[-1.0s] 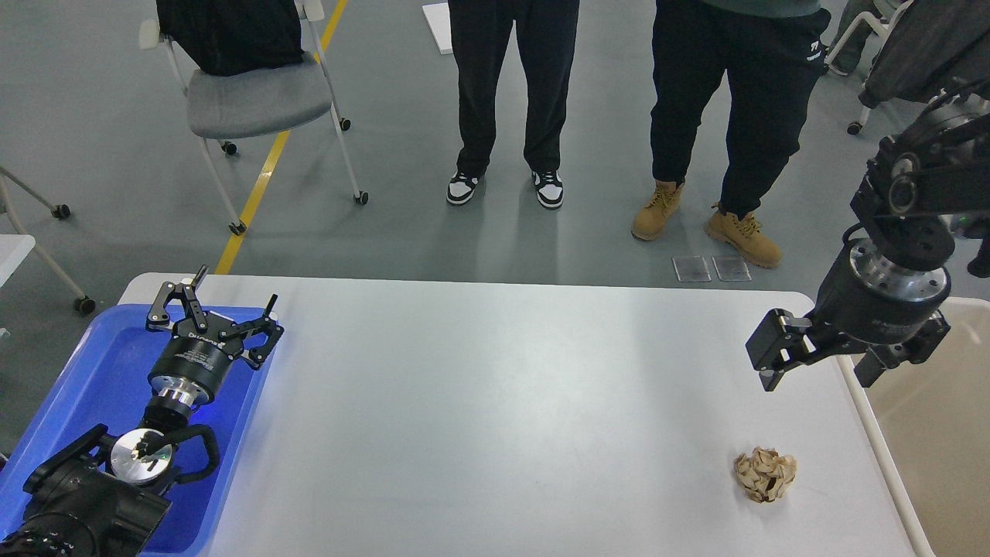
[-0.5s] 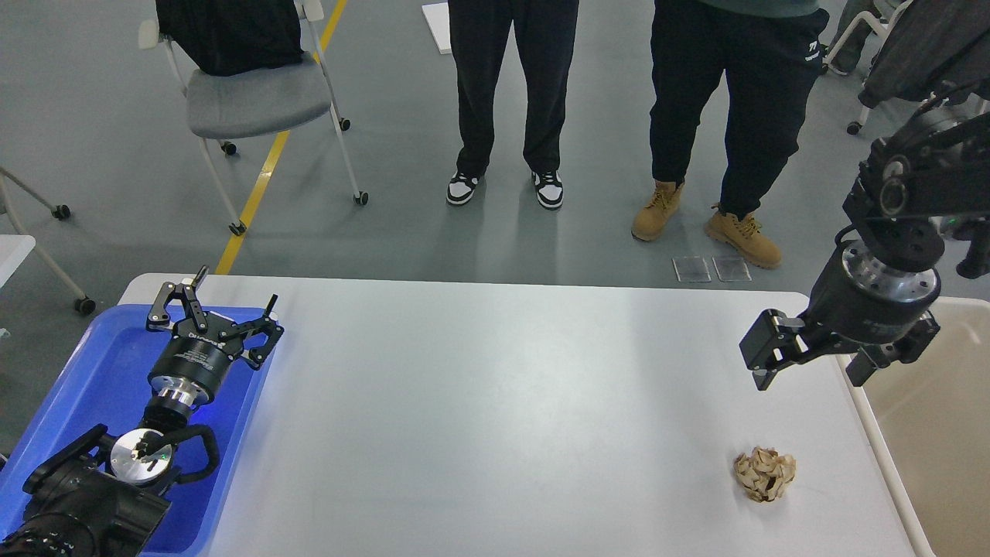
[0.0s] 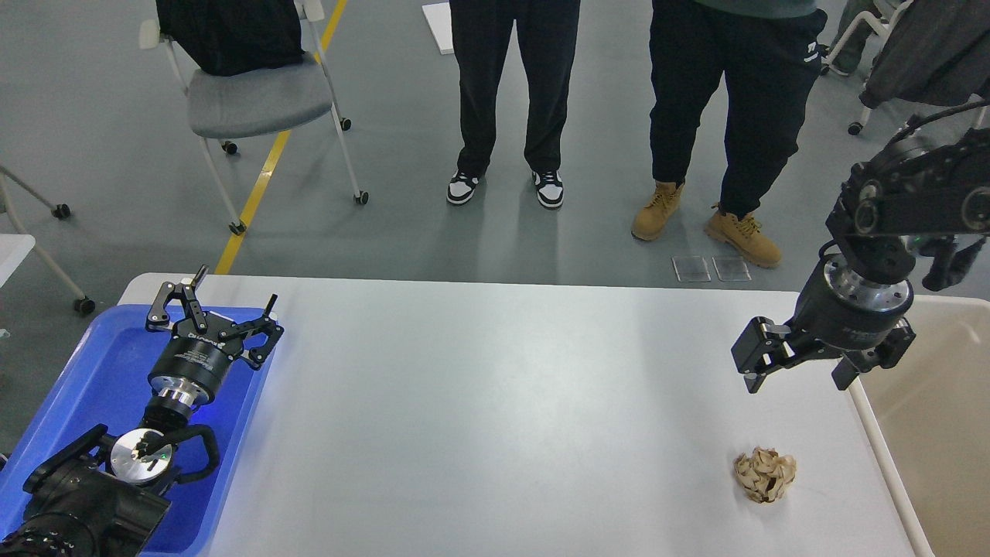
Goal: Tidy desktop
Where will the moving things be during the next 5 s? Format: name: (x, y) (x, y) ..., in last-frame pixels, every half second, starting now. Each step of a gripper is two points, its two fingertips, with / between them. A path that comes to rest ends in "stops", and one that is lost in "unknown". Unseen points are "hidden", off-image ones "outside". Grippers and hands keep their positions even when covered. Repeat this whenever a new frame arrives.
crumpled brown paper ball: (764, 473) (764, 473) (764, 473) (764, 473) (763, 475) (761, 480) (763, 484) (787, 477) (851, 436) (920, 354) hidden
robot's right gripper: (743, 379)/(822, 378) (721, 411)/(792, 411) (710, 437)/(776, 438) (717, 453)/(781, 452) (726, 461)/(786, 456) (727, 469)/(762, 466) (748, 467)/(748, 467) (766, 465)/(766, 465) (834, 415)/(834, 415) (898, 332)/(898, 332) (985, 288)/(985, 288)

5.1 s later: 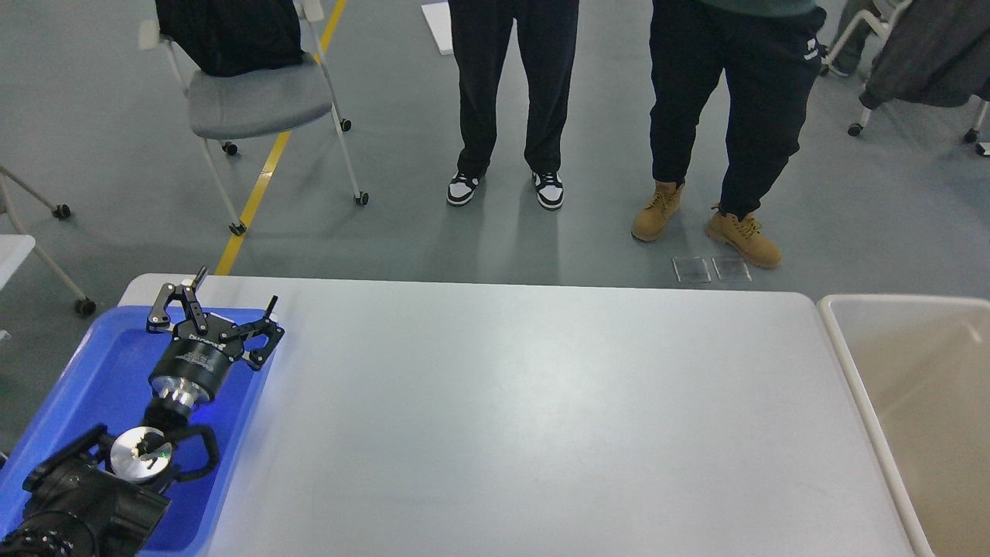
crumpled brown paper ball: hidden hidden (978, 358) (956, 405) hidden hidden hidden hidden hidden hidden hidden
robot's right gripper: outside outside outside (967, 362)/outside (984, 378)/outside (988, 336)/outside (940, 234)/(966, 291) (783, 157)/(792, 215) (692, 183)/(668, 241) (694, 223)/(656, 272) (700, 249)/(657, 291)

